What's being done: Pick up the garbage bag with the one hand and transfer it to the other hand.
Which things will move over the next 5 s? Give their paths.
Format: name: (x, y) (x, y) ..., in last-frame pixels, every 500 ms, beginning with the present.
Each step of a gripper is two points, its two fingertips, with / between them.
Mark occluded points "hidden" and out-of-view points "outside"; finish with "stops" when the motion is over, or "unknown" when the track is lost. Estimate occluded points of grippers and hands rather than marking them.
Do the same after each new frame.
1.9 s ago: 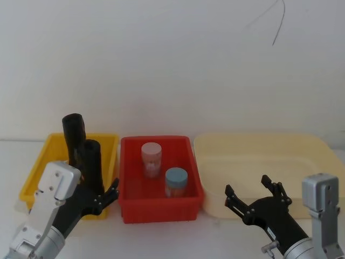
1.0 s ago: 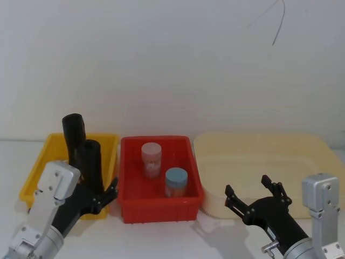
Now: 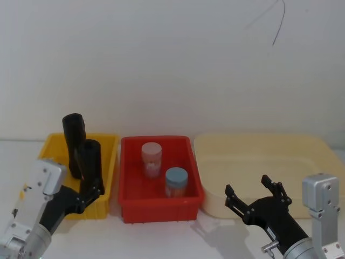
black garbage bag roll: (91, 168) (91, 168) (91, 168) (91, 168) (93, 161) (103, 137) (133, 124) (170, 131) (183, 137) (196, 143) (206, 148)
robot's left gripper: (62, 165)/(97, 180) (71, 160)/(105, 173) (78, 149)/(111, 160) (86, 148)/(107, 154) (90, 138)/(104, 141) (100, 108)/(112, 112) (136, 94)/(148, 100) (182, 104)/(192, 112) (209, 116)/(218, 125) (214, 120)/(223, 129) (216, 121)/(225, 130)
robot's right gripper: (226, 190)/(261, 180) (226, 190)/(261, 180) (226, 190)/(261, 180) (226, 190)/(261, 180) (226, 190)/(261, 180) (226, 190)/(261, 180) (226, 190)/(261, 180) (226, 190)/(261, 180) (226, 190)/(261, 180) (222, 187)/(256, 176) (200, 177)/(233, 163)

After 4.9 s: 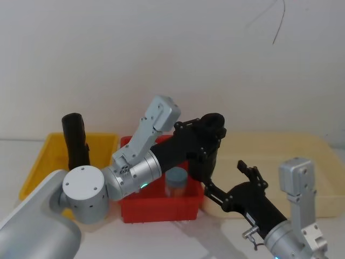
black garbage bag roll: (206, 148) (206, 148) (204, 147) (204, 147) (204, 147) (204, 147) (203, 147) (207, 146) (217, 143) (227, 141) (258, 133)
robot's left gripper: (216, 121)/(225, 130) (216, 121)/(225, 131) (216, 121)/(225, 131) (216, 121)/(225, 131) (216, 122)/(226, 131) (216, 121)/(225, 131) (216, 121)/(225, 131) (216, 121)/(225, 131) (216, 121)/(226, 131) (211, 115)/(232, 137) (208, 114)/(234, 139)
robot's right gripper: (203, 179)/(236, 165) (188, 173)/(220, 159) (180, 171)/(211, 156) (179, 166)/(209, 152) (185, 164)/(216, 152) (182, 164)/(212, 151) (177, 162)/(207, 150) (182, 161)/(203, 153) (188, 158)/(204, 153) (201, 152)/(217, 147) (236, 140)/(253, 138)

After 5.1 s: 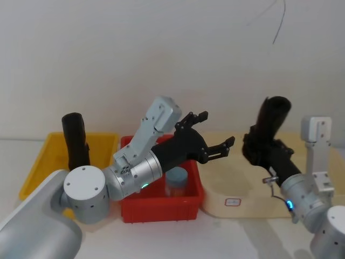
black garbage bag roll: (265, 131) (270, 158) (272, 162) (273, 166) stops
robot's left gripper: (208, 114)/(234, 139) (204, 113)/(230, 138) (174, 106)/(203, 127) (134, 98)/(166, 115) (112, 86)/(147, 104) (104, 80)/(140, 98) (102, 78)/(137, 96) stops
robot's right gripper: (244, 139)/(262, 137) (276, 134)/(308, 132) (269, 115)/(304, 111) (227, 119)/(260, 110) (183, 148)/(213, 133) (163, 174)/(192, 155) (163, 183)/(191, 165) (162, 185)/(189, 167) (165, 186)/(191, 168) stops

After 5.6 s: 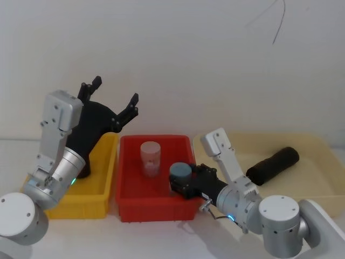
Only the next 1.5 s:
jar with blue lid: (180, 179) (183, 165) (205, 140) (245, 151)
robot's right gripper: (171, 180)/(188, 169) (174, 164)/(193, 153) (196, 138)/(216, 129) (238, 124)/(262, 117)

